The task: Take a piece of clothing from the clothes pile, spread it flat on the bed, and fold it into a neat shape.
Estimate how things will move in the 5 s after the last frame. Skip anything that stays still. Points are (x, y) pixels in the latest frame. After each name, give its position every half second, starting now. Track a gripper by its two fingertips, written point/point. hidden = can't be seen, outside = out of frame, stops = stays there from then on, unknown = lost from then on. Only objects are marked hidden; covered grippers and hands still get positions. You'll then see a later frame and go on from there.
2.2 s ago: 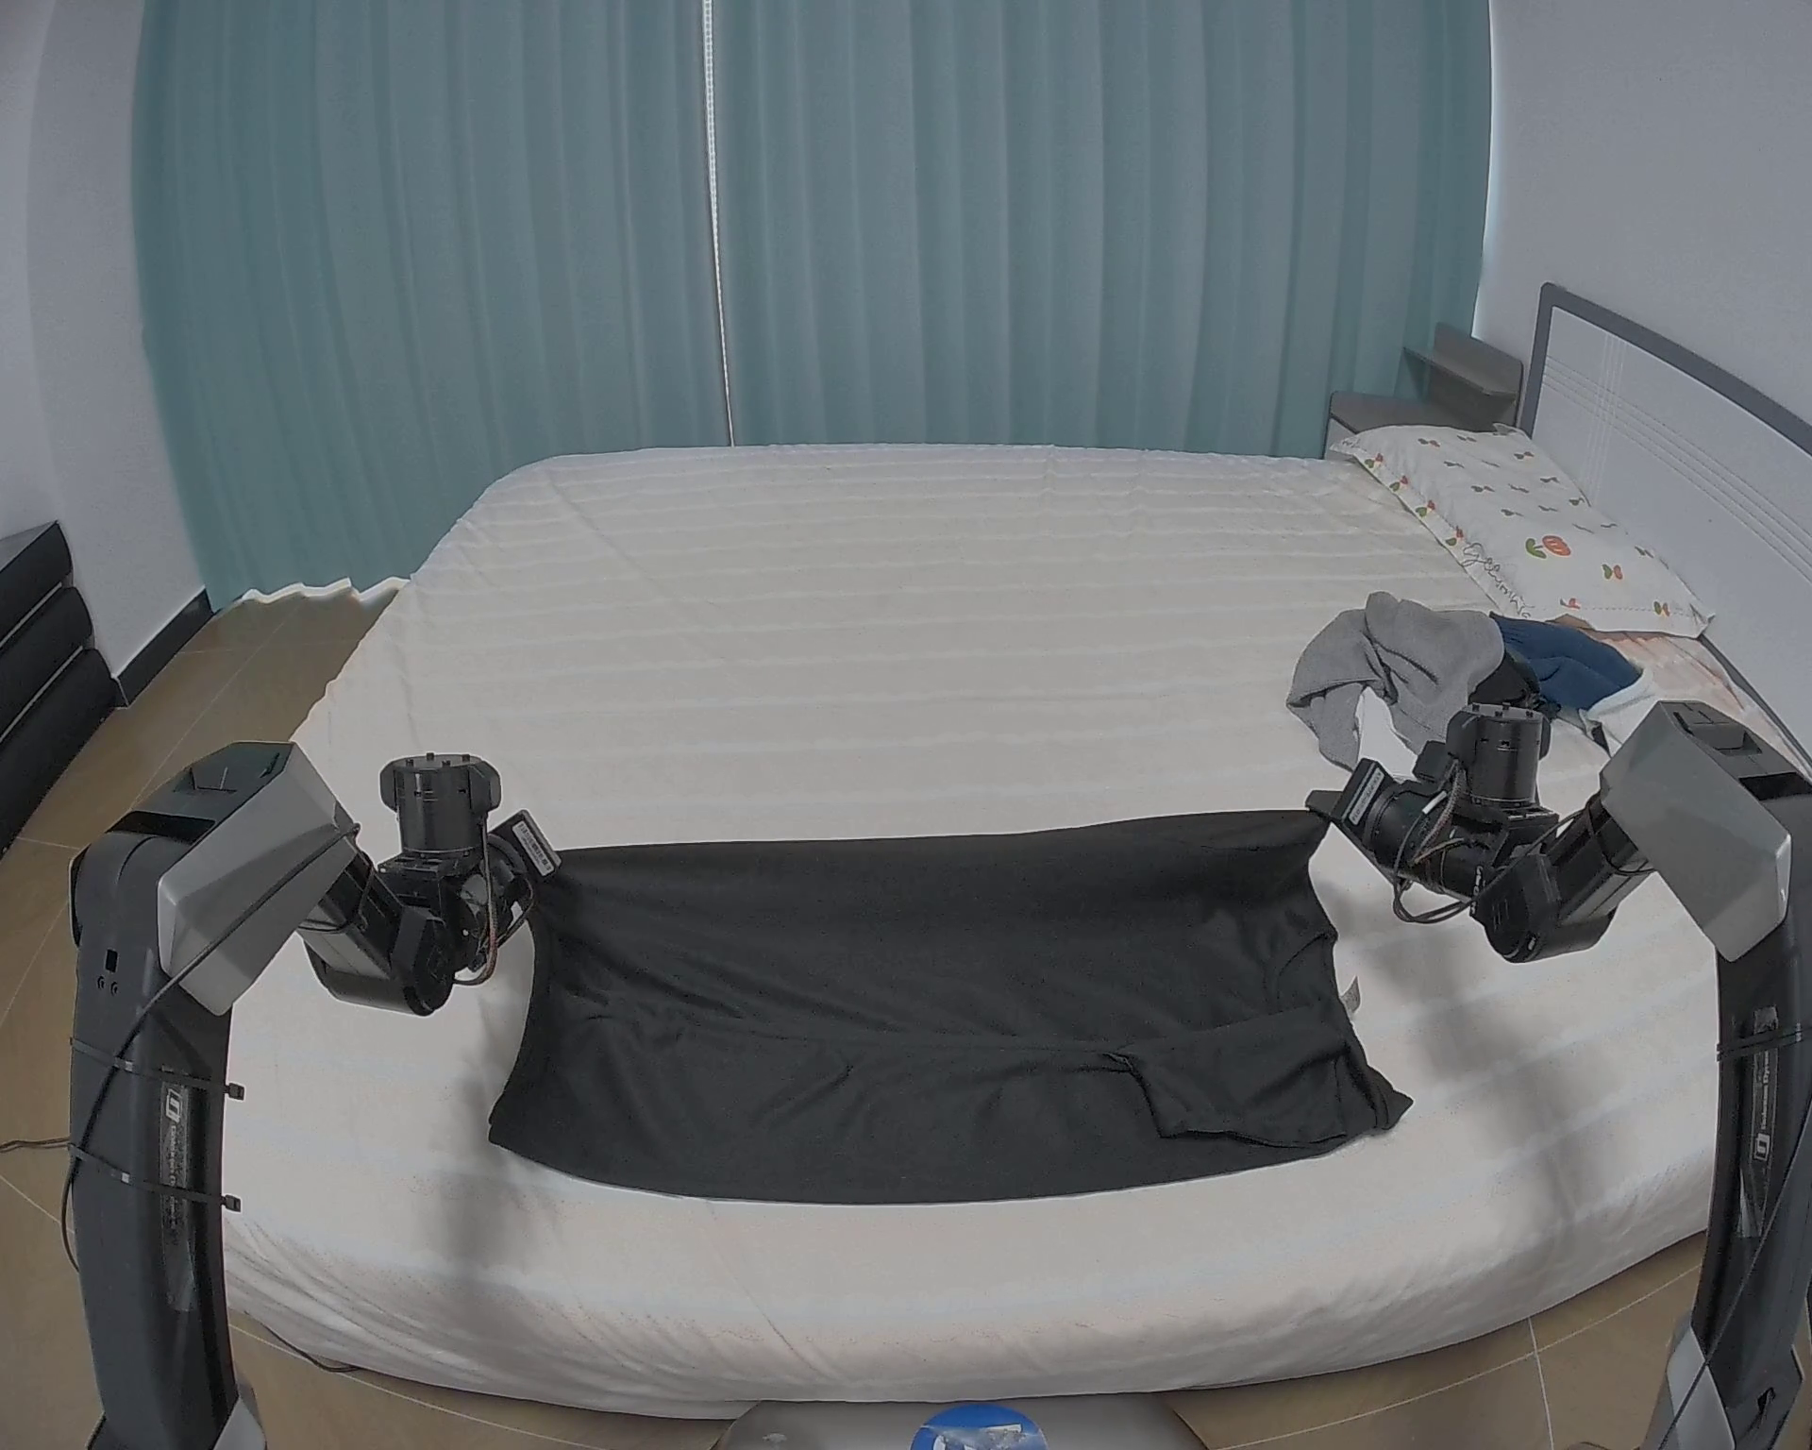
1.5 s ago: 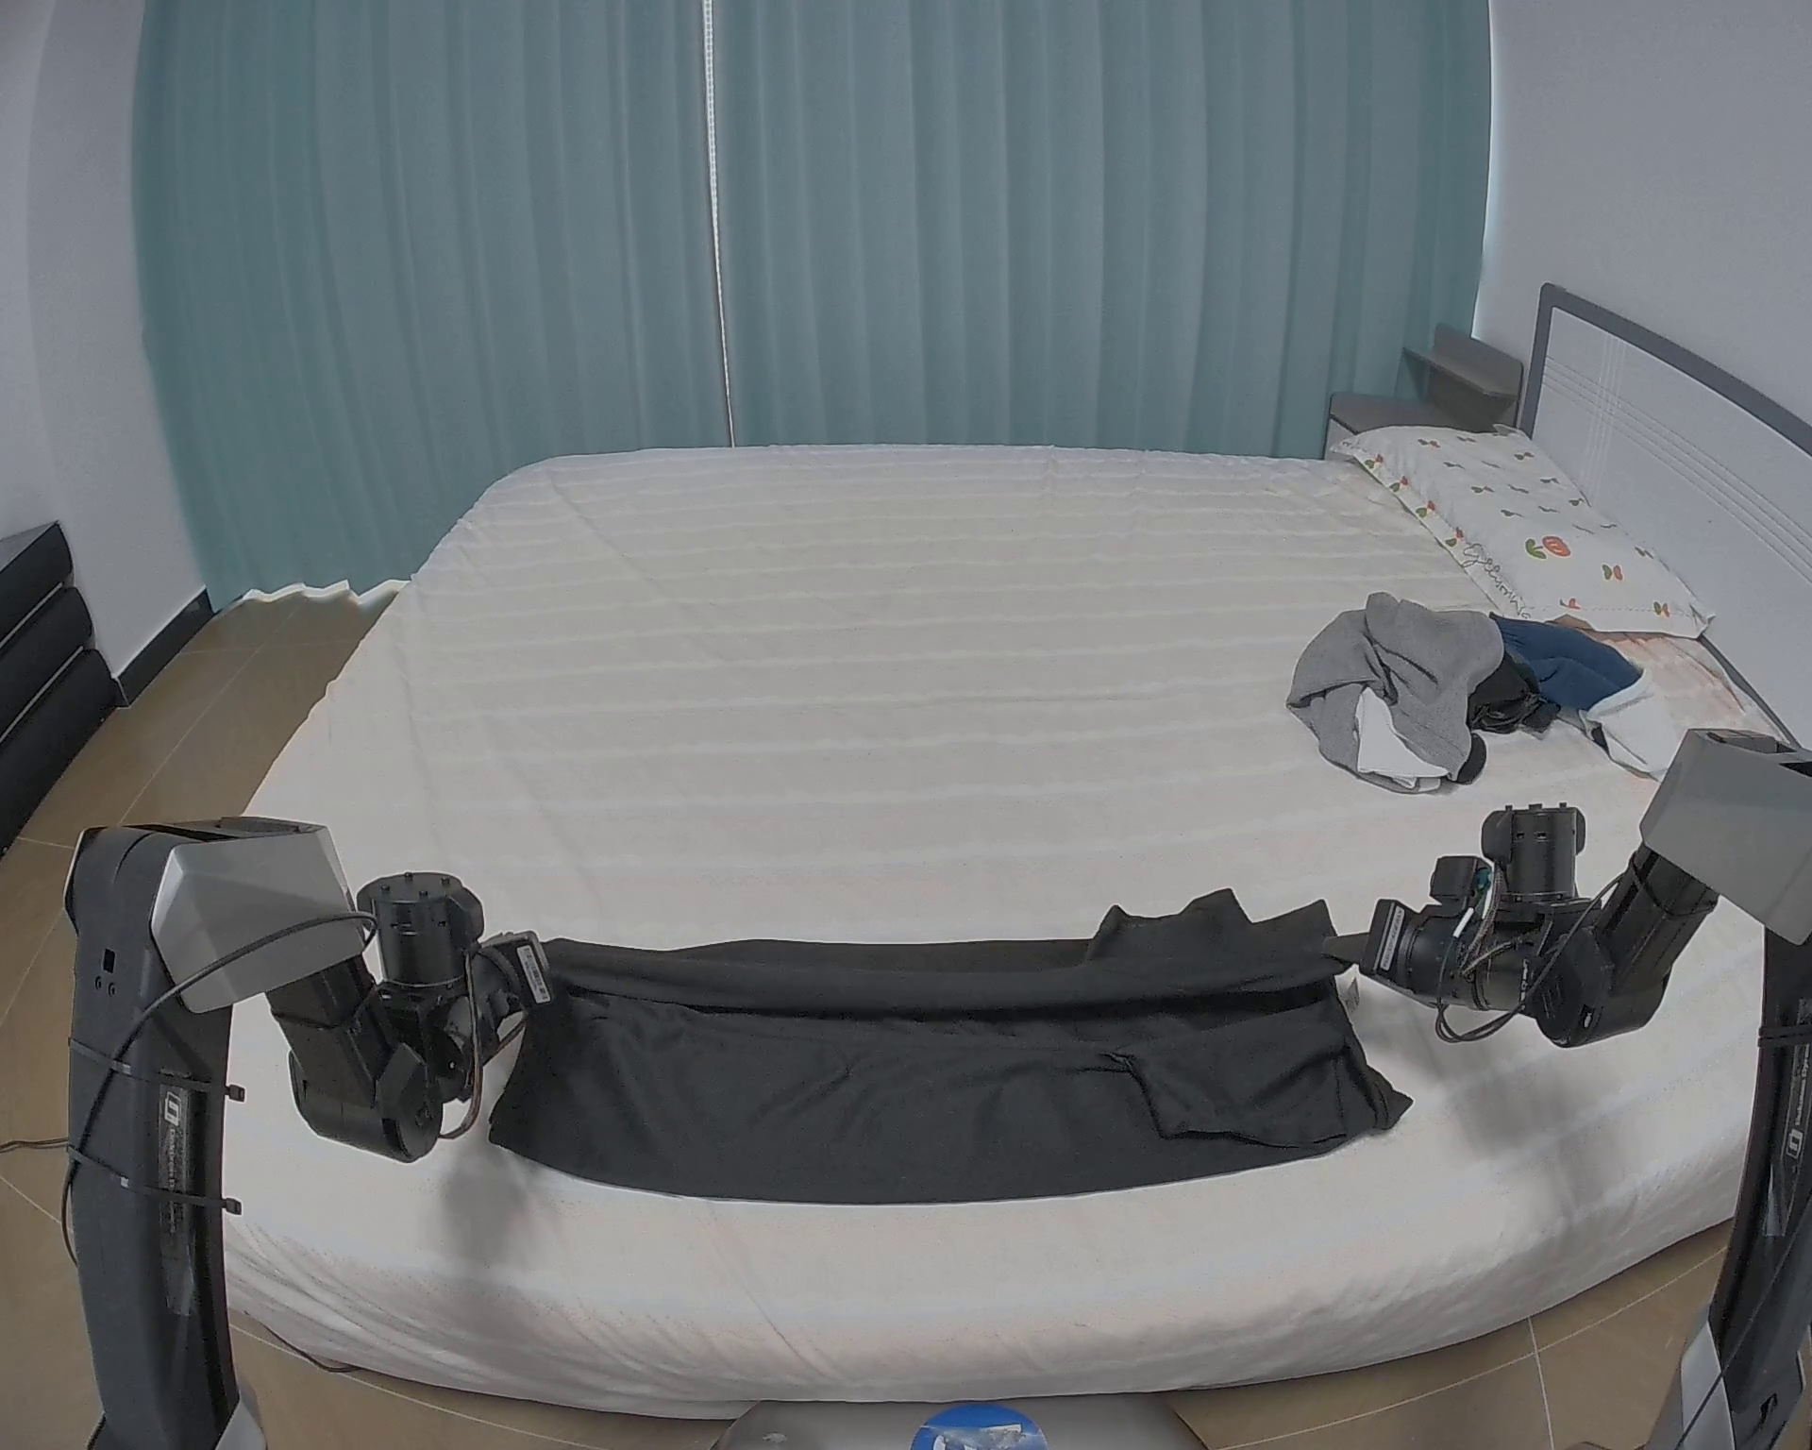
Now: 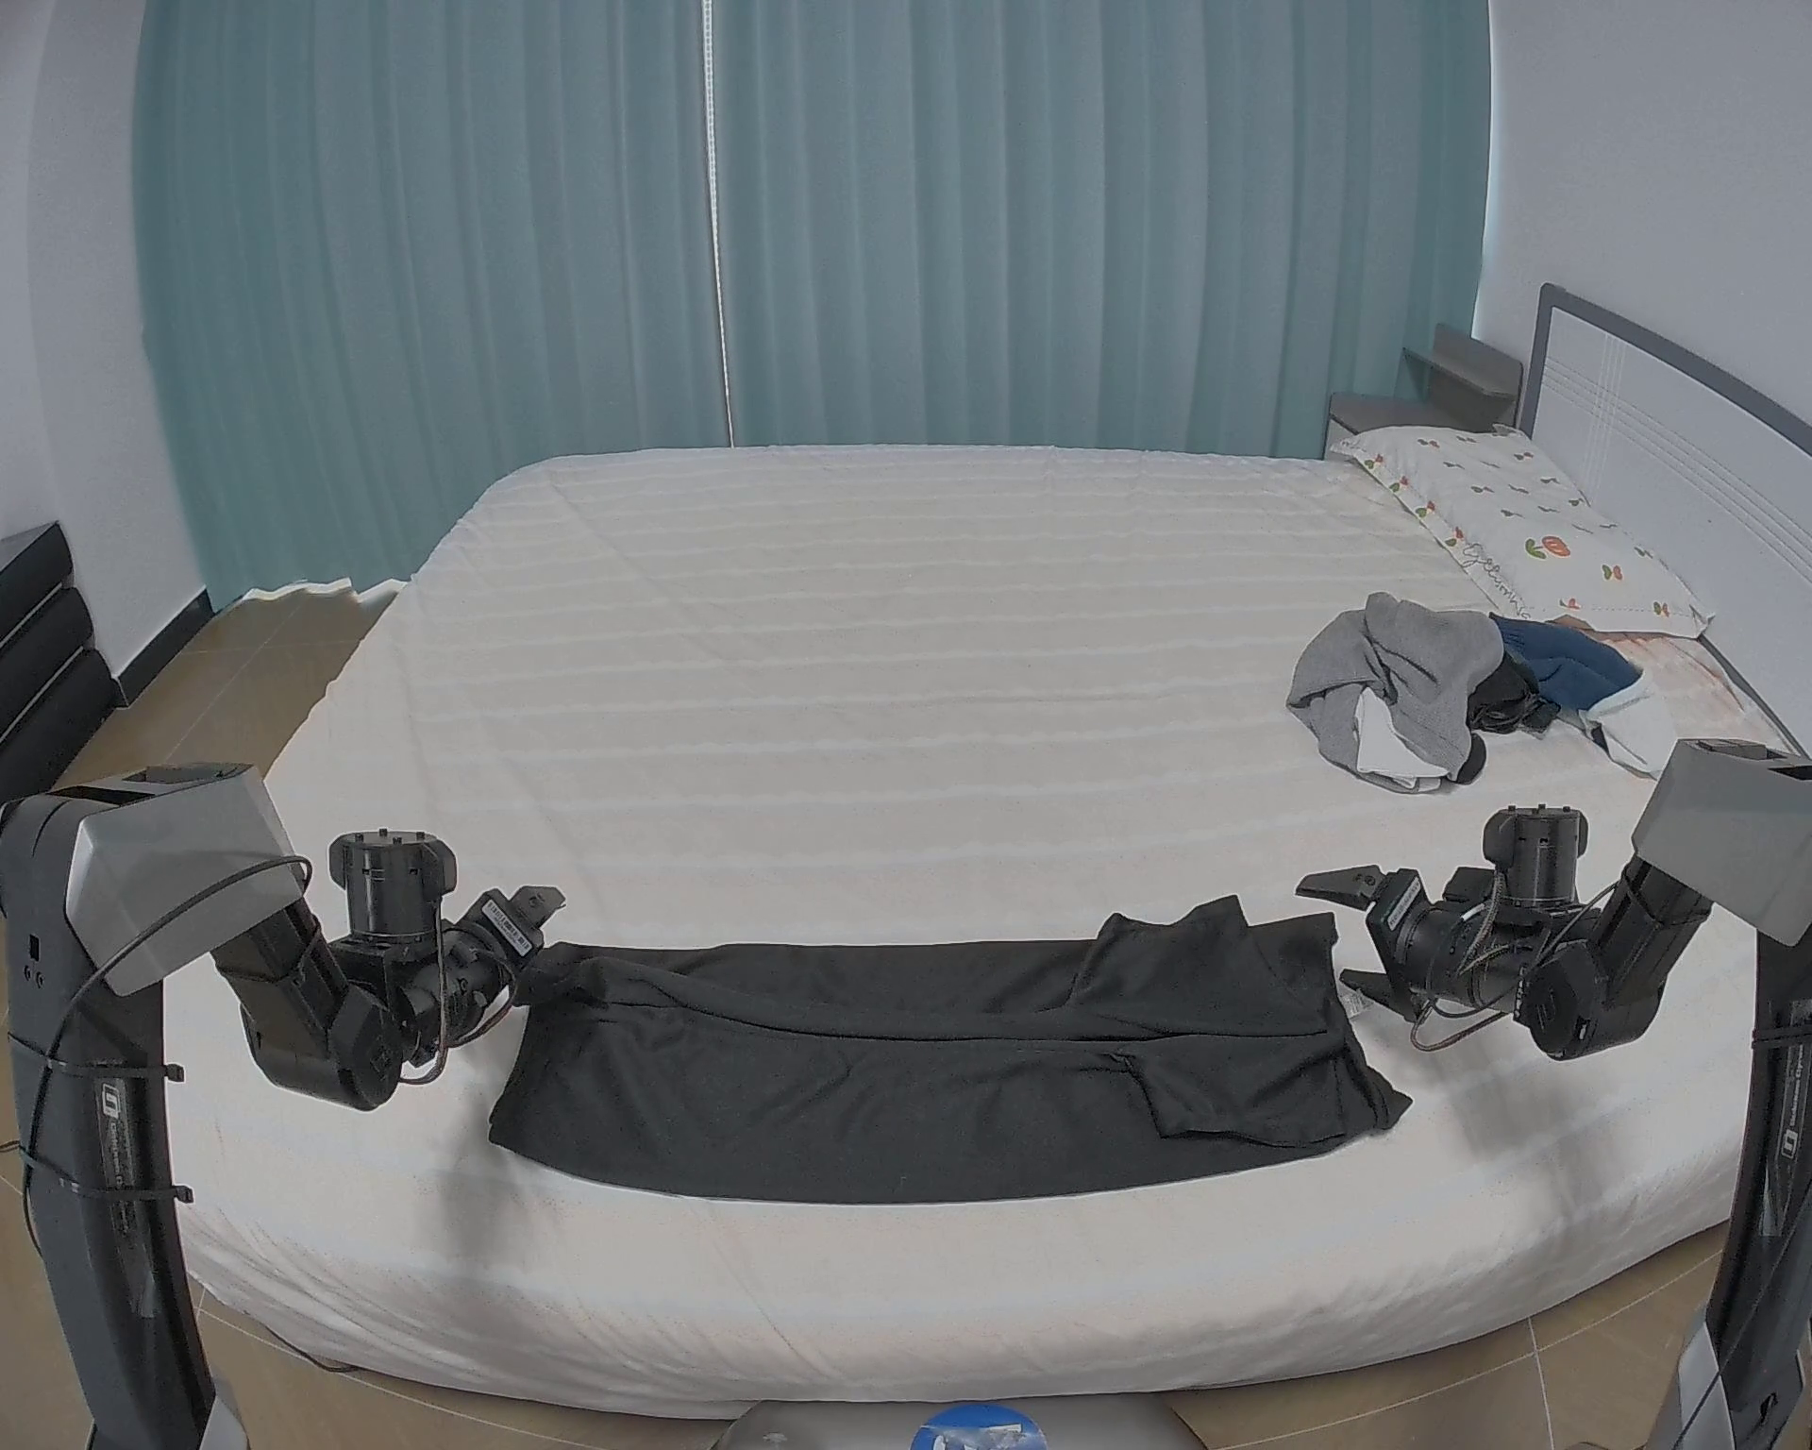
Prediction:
robot's left gripper: (482, 978)/(555, 900) (523, 963)/(527, 958) (495, 928)/(499, 924) (488, 894)/(492, 889) stops
robot's right gripper: (1308, 875)/(1348, 962) (1305, 890)/(1345, 977) (1310, 901)/(1354, 991) (1274, 887)/(1332, 981) (1237, 909)/(1300, 1004) (1219, 925)/(1283, 1017) (1211, 936)/(1278, 1029) (1209, 941)/(1277, 1032) (1229, 956)/(1270, 1012) (1250, 980)/(1254, 985) (1236, 925)/(1288, 1003)

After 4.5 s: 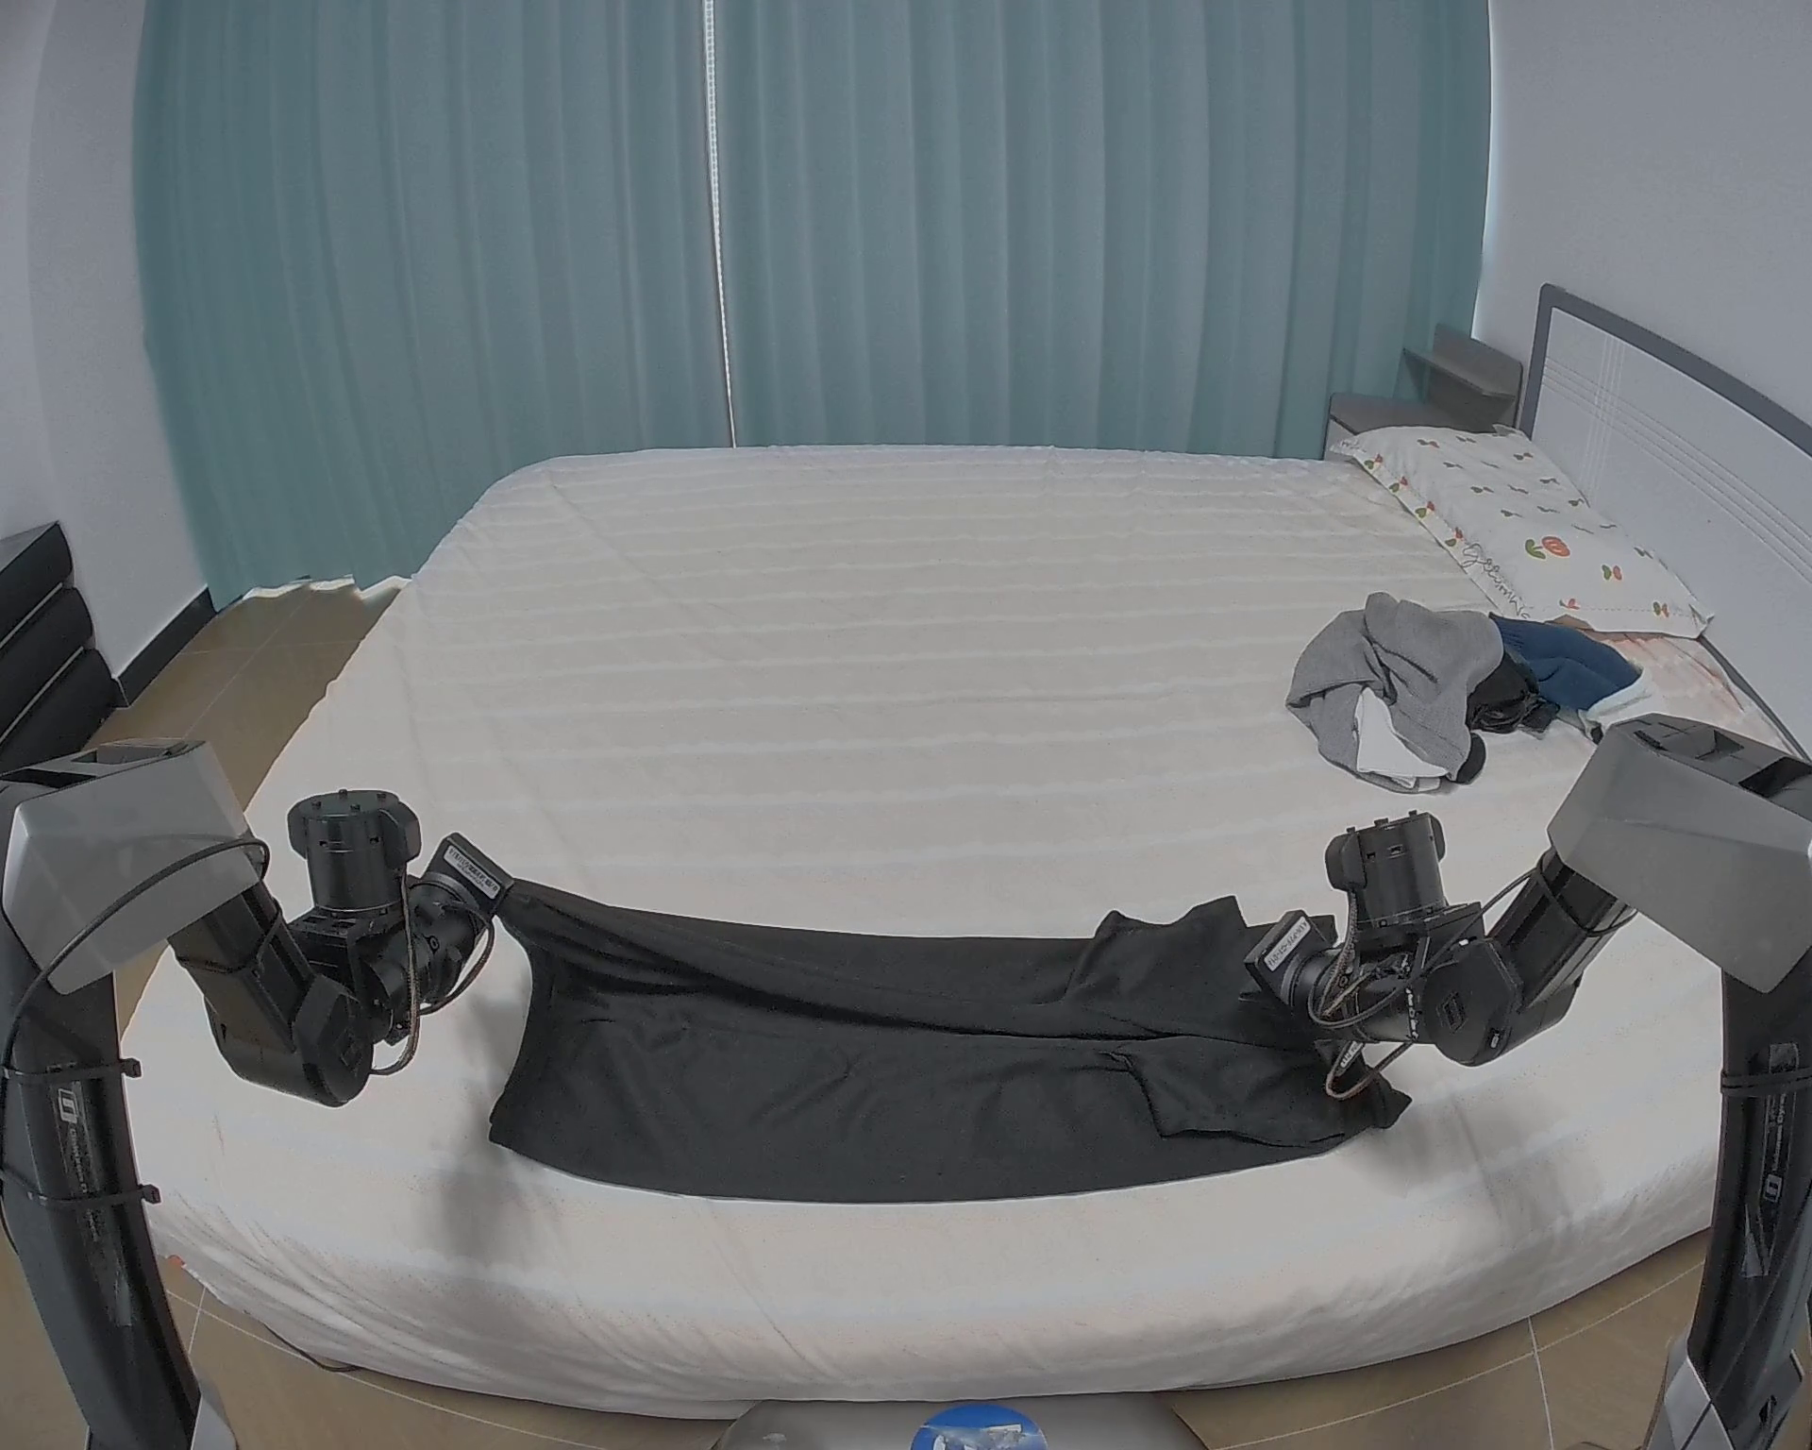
black T-shirt: (940, 1054) (940, 1054) (940, 1054) (940, 1054) (940, 1054) (940, 1054) (940, 1042) (940, 1014) (942, 1031) (945, 1059) (946, 1065)
robot's left gripper: (490, 885)/(493, 880) (488, 883)/(492, 878) (488, 883)/(492, 878) (489, 884)/(492, 879) (490, 886)/(493, 881) (490, 886)/(493, 881) (489, 886)/(492, 880) (490, 835)/(493, 830) (490, 855)/(494, 851) (490, 944)/(495, 940) (490, 997)/(503, 991)
robot's right gripper: (1250, 980)/(1254, 985) (1236, 925)/(1288, 1003) (1264, 902)/(1330, 983) (1261, 917)/(1329, 979) (1258, 938)/(1327, 998) (1292, 953)/(1306, 966) (1317, 937)/(1321, 940) (1347, 799)/(1349, 803) (1345, 852)/(1347, 856) (1344, 929)/(1347, 933) (1339, 965)/(1347, 972)

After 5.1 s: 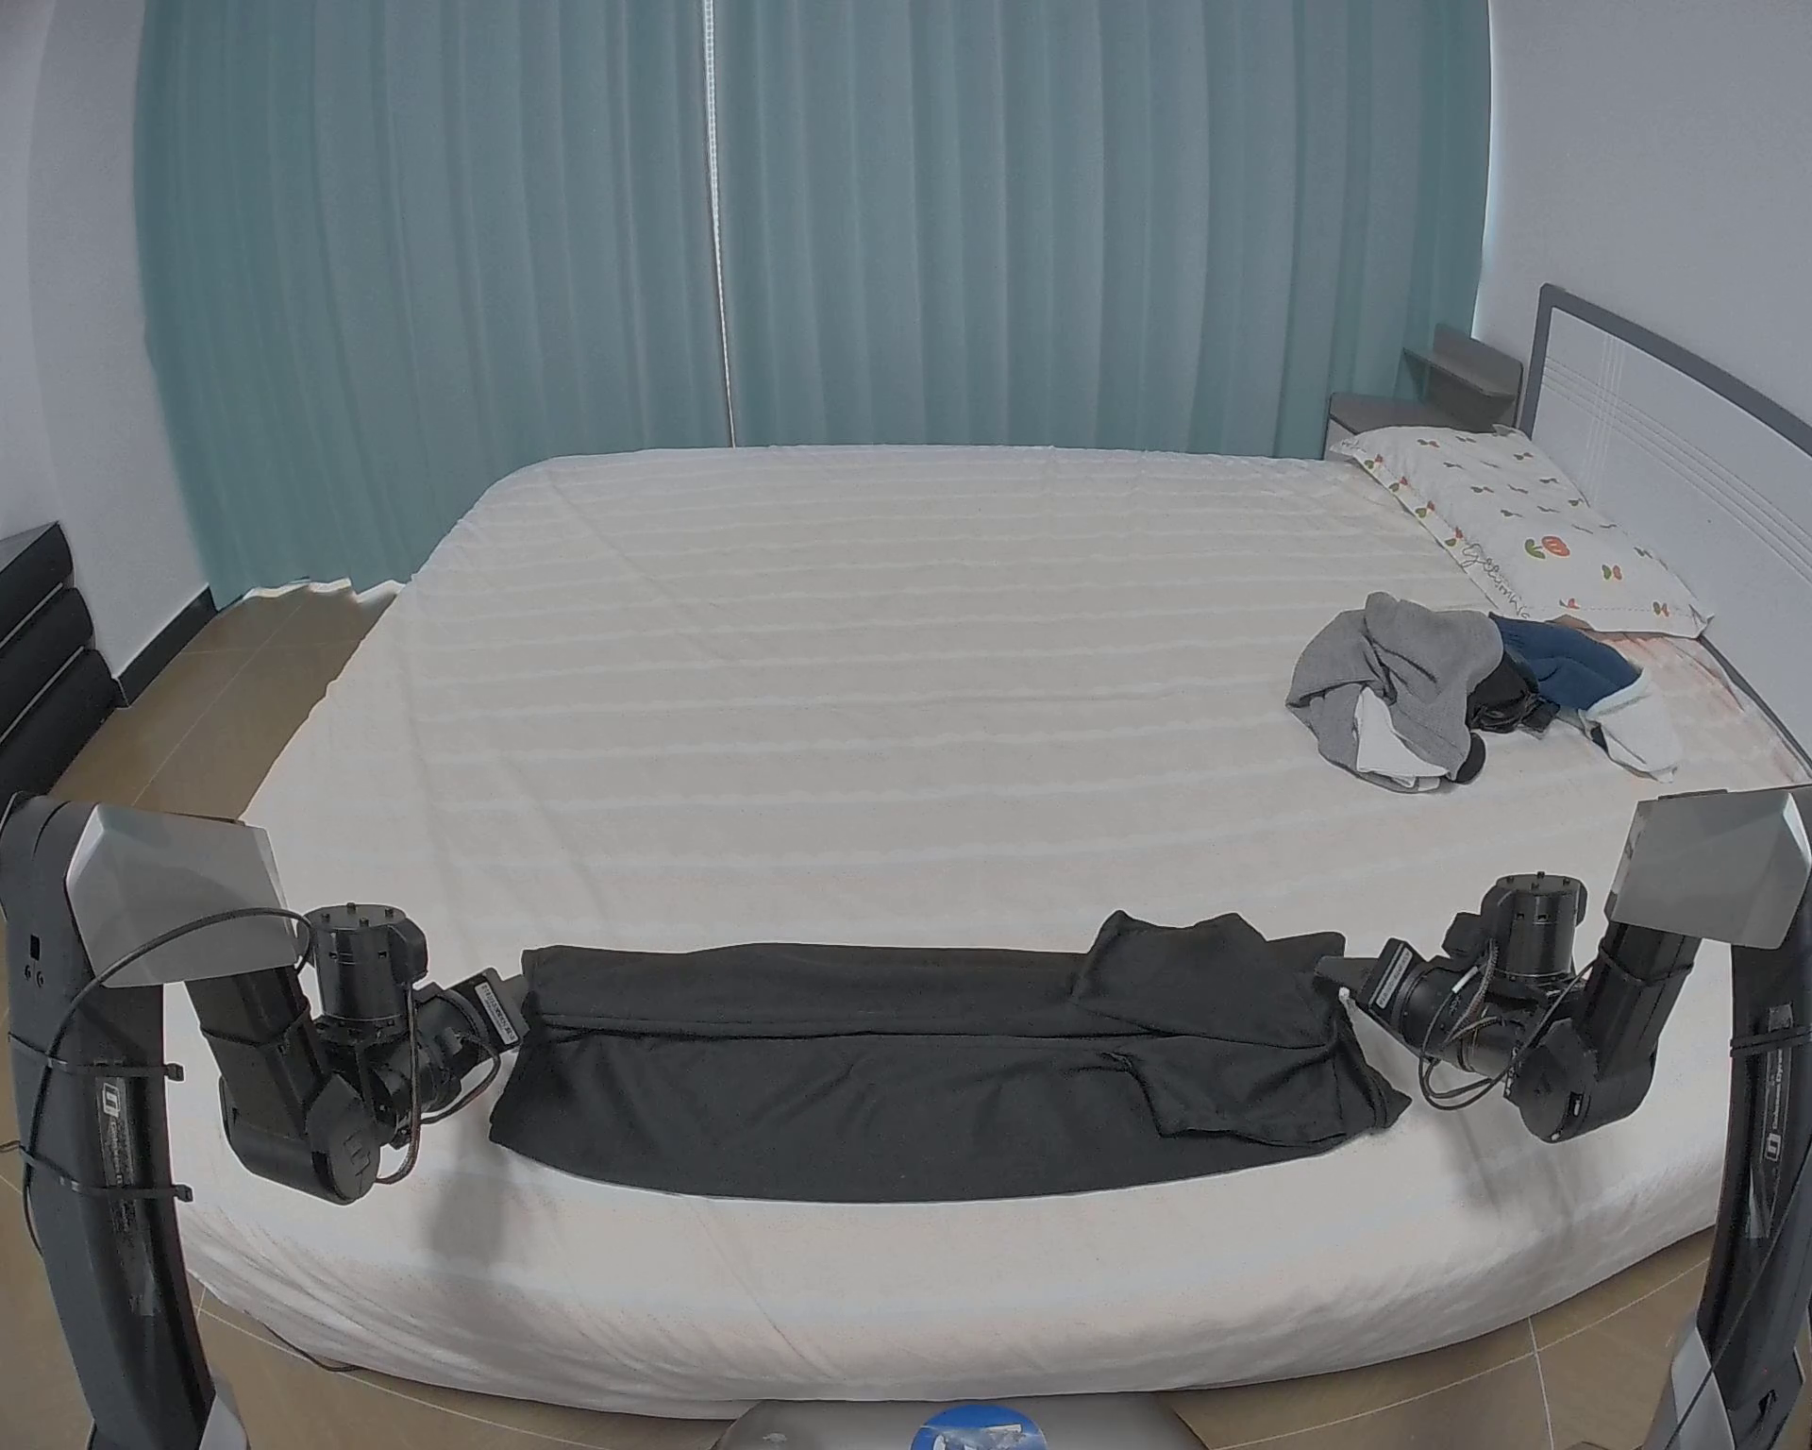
robot's left gripper: (473, 1005)/(517, 985) (452, 974)/(534, 911) (507, 967)/(578, 891) (539, 954)/(543, 949) (506, 928)/(511, 923) (478, 974)/(543, 894) stops
robot's right gripper: (1329, 954)/(1358, 979) (1339, 879)/(1390, 953) (1327, 884)/(1374, 963) (1326, 887)/(1372, 966) (1326, 887)/(1372, 966) (1319, 883)/(1365, 962) (1269, 883)/(1323, 960) (1229, 932)/(1294, 998) (1232, 961)/(1301, 1022) (1248, 966)/(1318, 1025) (1287, 996)/(1296, 1003)

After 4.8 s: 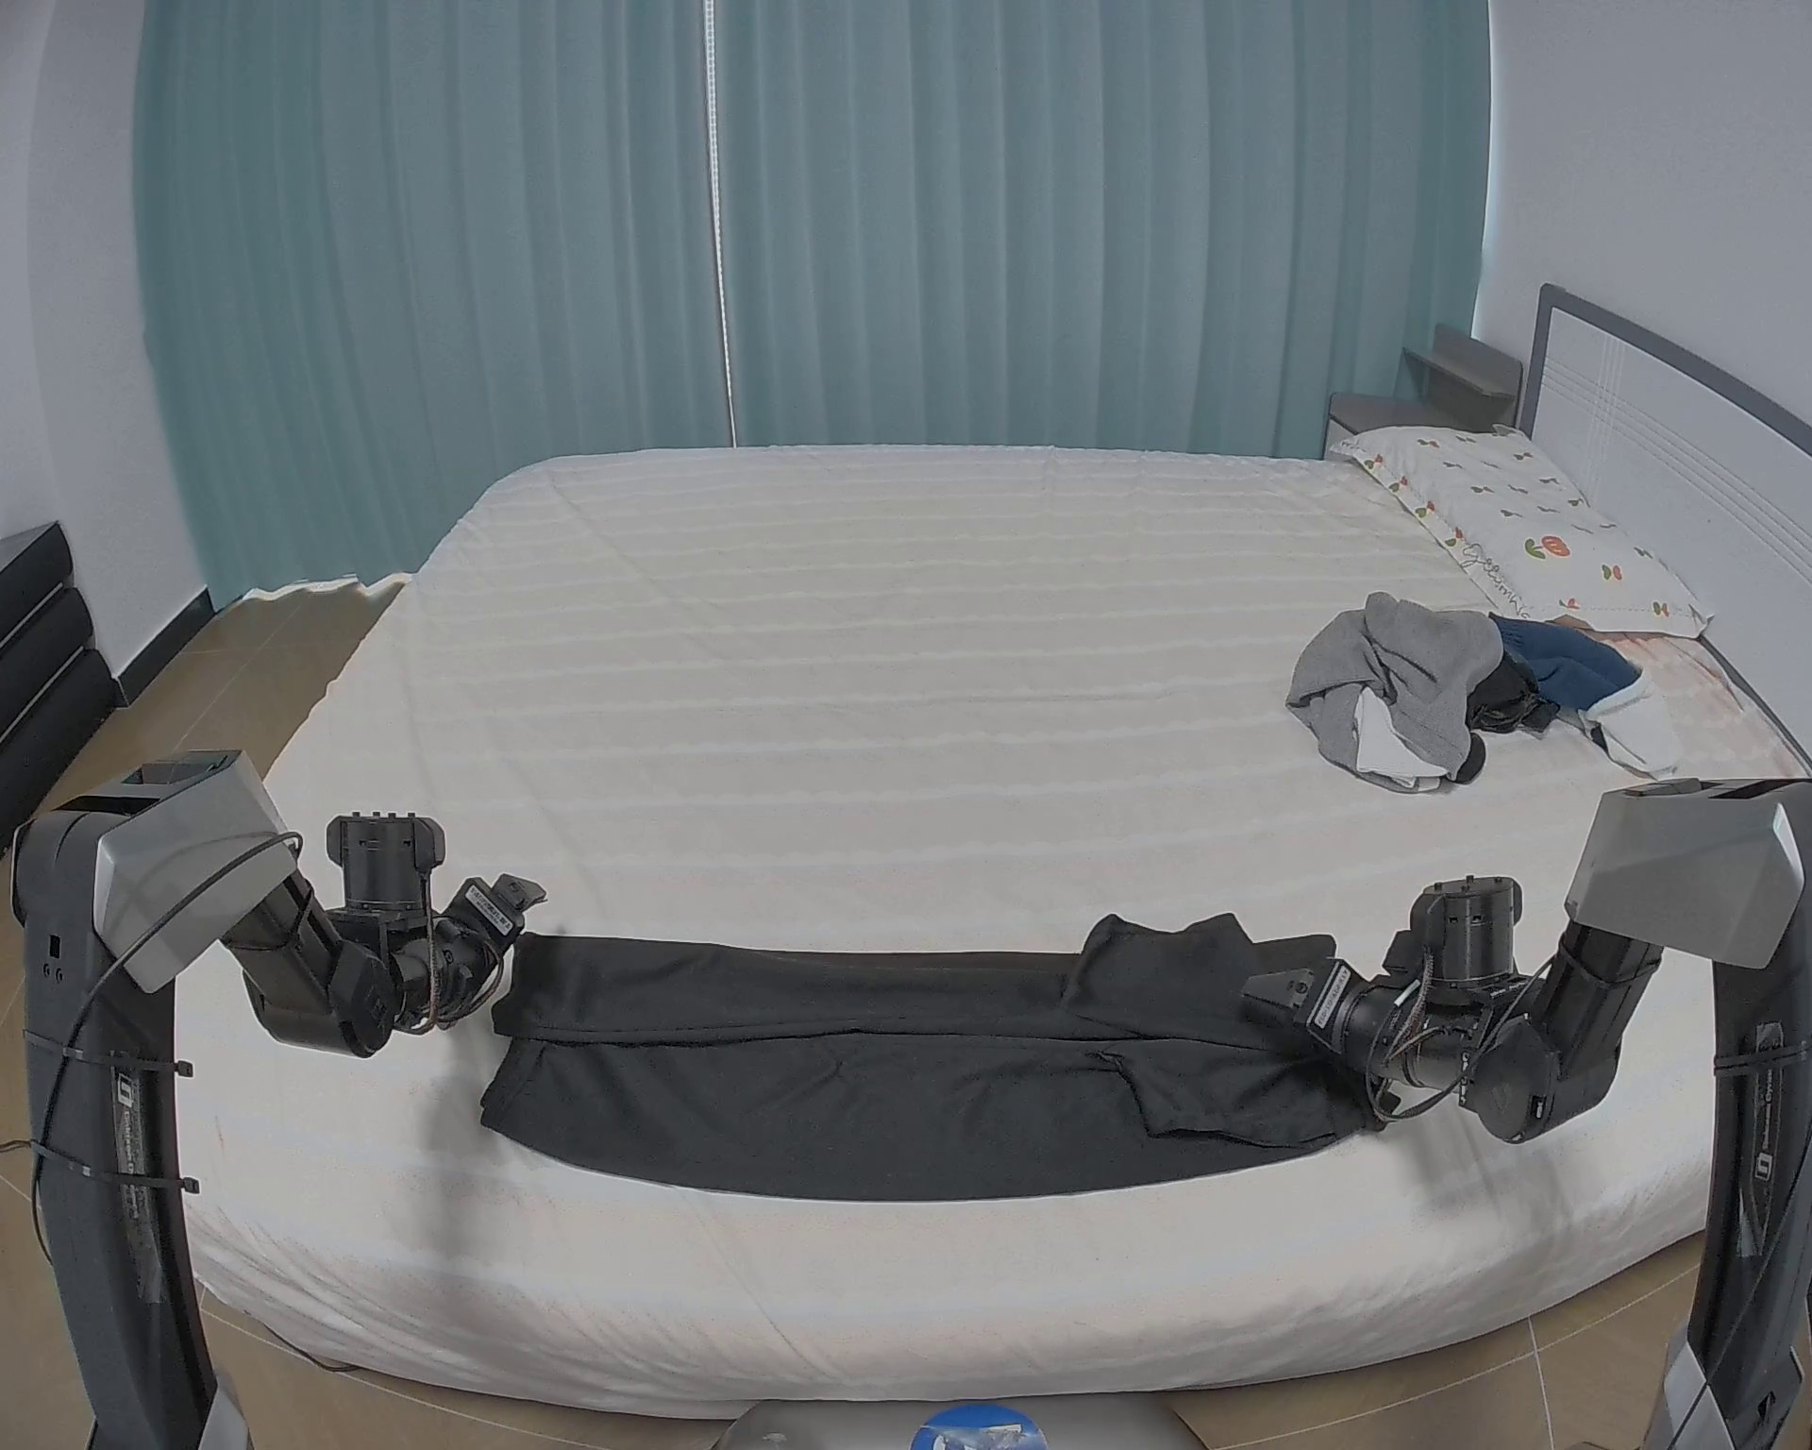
robot's left gripper: (476, 981)/(537, 897) (458, 977)/(519, 892) (456, 993)/(521, 909) (480, 1043)/(558, 976) (465, 1077)/(555, 1033) (486, 1094)/(525, 1077) (464, 1126)/(469, 1125) (425, 1117)/(521, 1089) (470, 1014)/(557, 957) (498, 1060)/(588, 1013) (503, 1056)/(592, 1010)
robot's right gripper: (1256, 973)/(1313, 1021) (1302, 990)/(1306, 994) (1315, 986)/(1320, 990) (1290, 948)/(1354, 1013) (1277, 955)/(1339, 1022) stops

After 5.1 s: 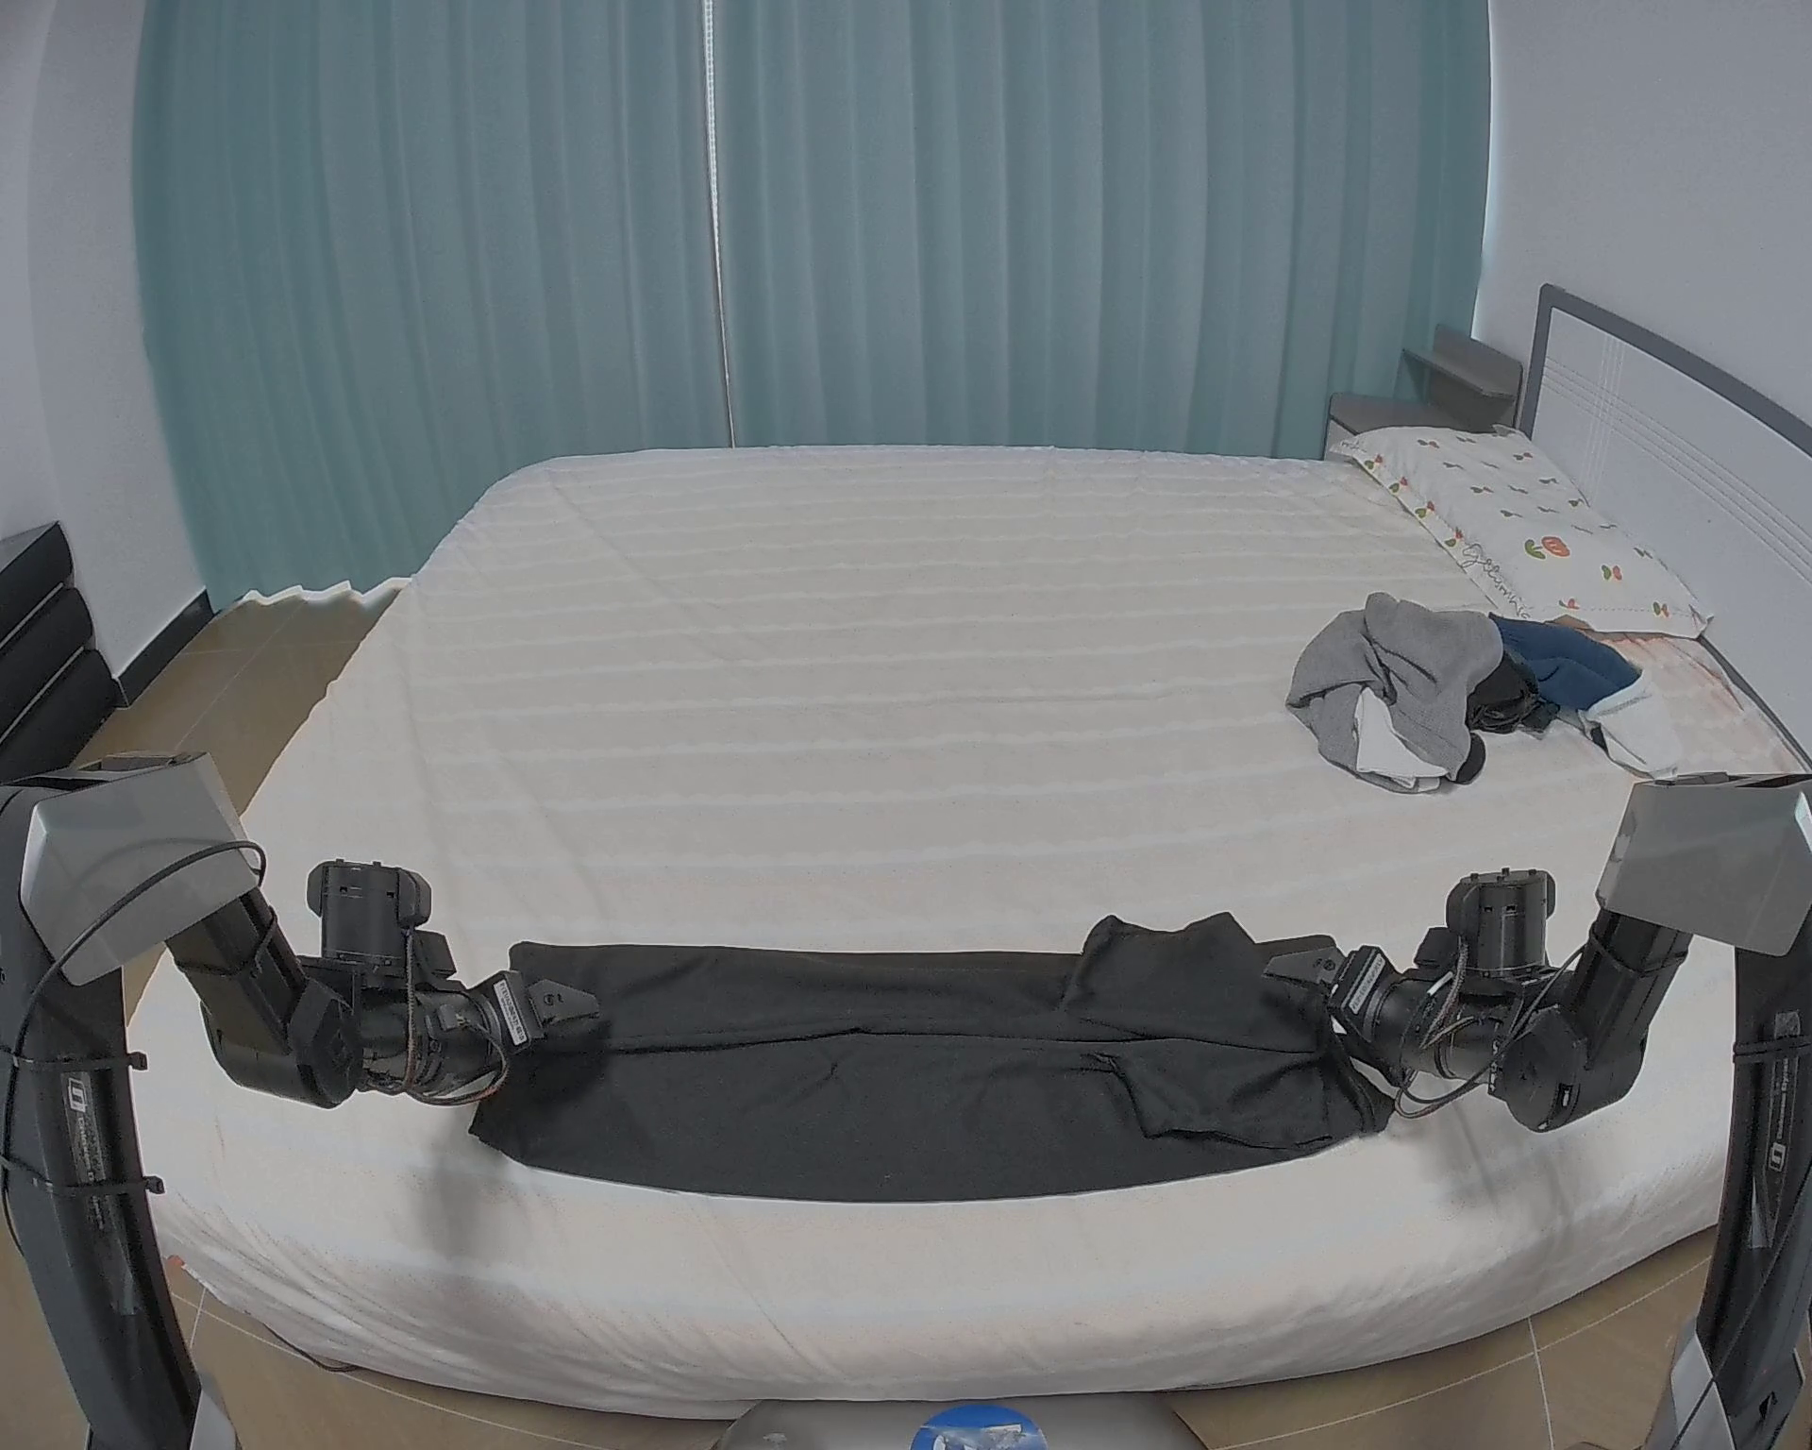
black T-shirt: (932, 1065) (931, 1058) (930, 1052) (929, 1045) (943, 1019) (943, 1017) (935, 1017) (889, 1017) (819, 1017) (784, 1019) (748, 1021)
robot's left gripper: (504, 1055)/(593, 1009) (534, 1052)/(572, 1033) (542, 1048)/(549, 1044) (540, 1042)/(547, 1038) (545, 1020)/(551, 1015) (571, 981)/(576, 976) (607, 954)/(613, 949) (687, 942)/(694, 937) (787, 931)/(796, 926) (851, 916)/(860, 912) (814, 958)/(925, 902)
robot's right gripper: (1274, 957)/(1335, 1026) (1272, 958)/(1333, 1027) (1277, 951)/(1335, 1023) (1287, 928)/(1341, 1006) stops

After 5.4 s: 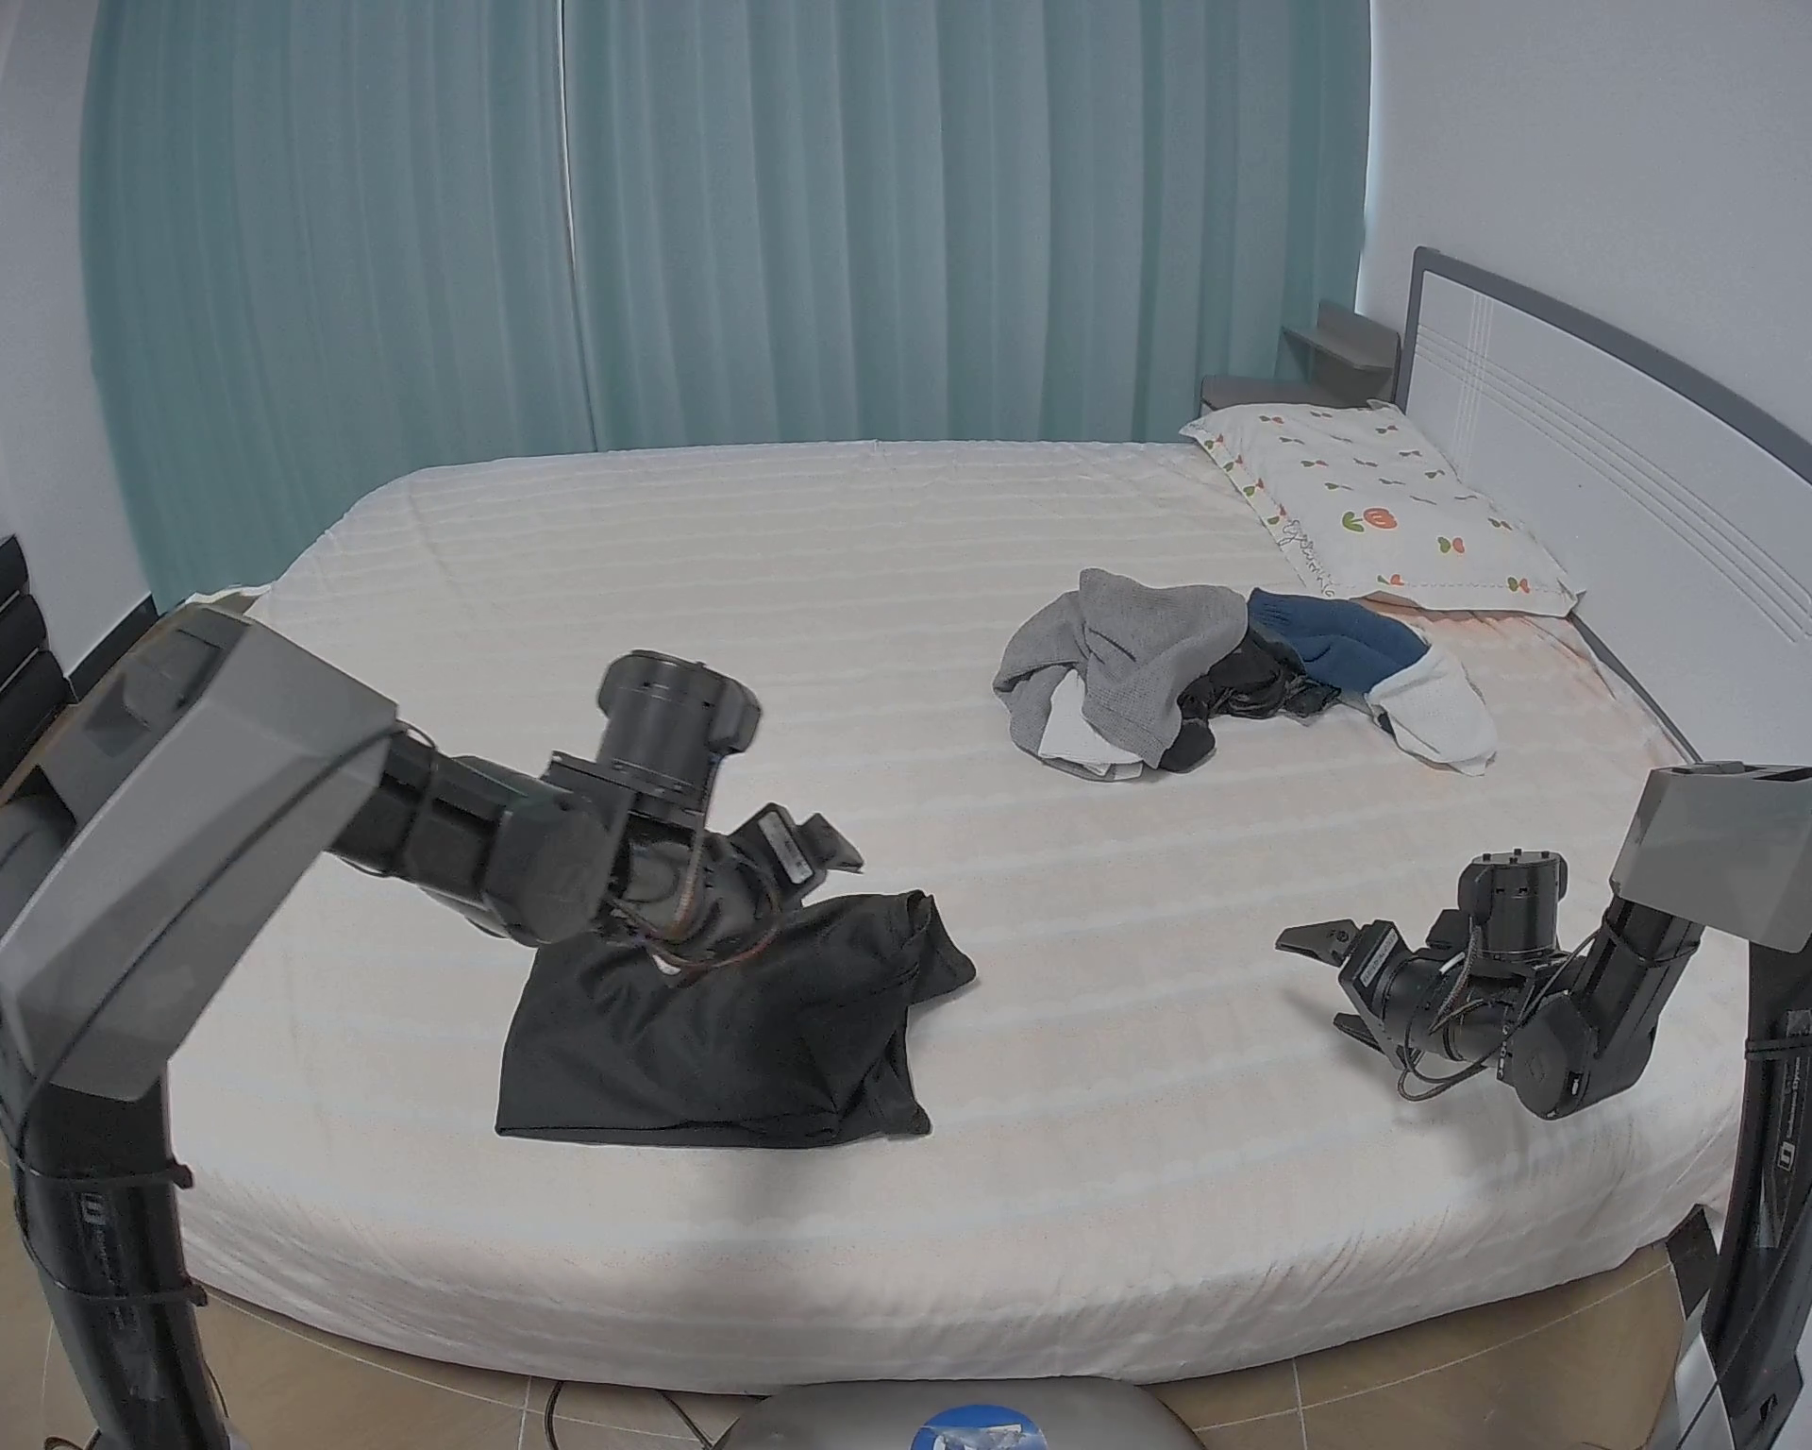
black T-shirt: (719, 1022) (728, 1022) (787, 1024) (893, 1029) (926, 1037) (960, 1044) (980, 1048) stops
robot's left gripper: (736, 953)/(849, 867) (598, 1008)/(675, 894) (552, 1049)/(612, 932) (552, 1064)/(612, 949) stops
robot's right gripper: (1286, 928)/(1340, 1006) (1277, 932)/(1333, 1009) (1140, 926)/(1213, 997) (1028, 899)/(1129, 958) (964, 949)/(1070, 998) (1033, 992)/(1142, 1040) (1119, 1004)/(1225, 1050) (1122, 1022)/(1209, 1055) (1192, 1059)/(1198, 1061) (1161, 1015)/(1261, 1051) (1131, 898)/(1223, 947)

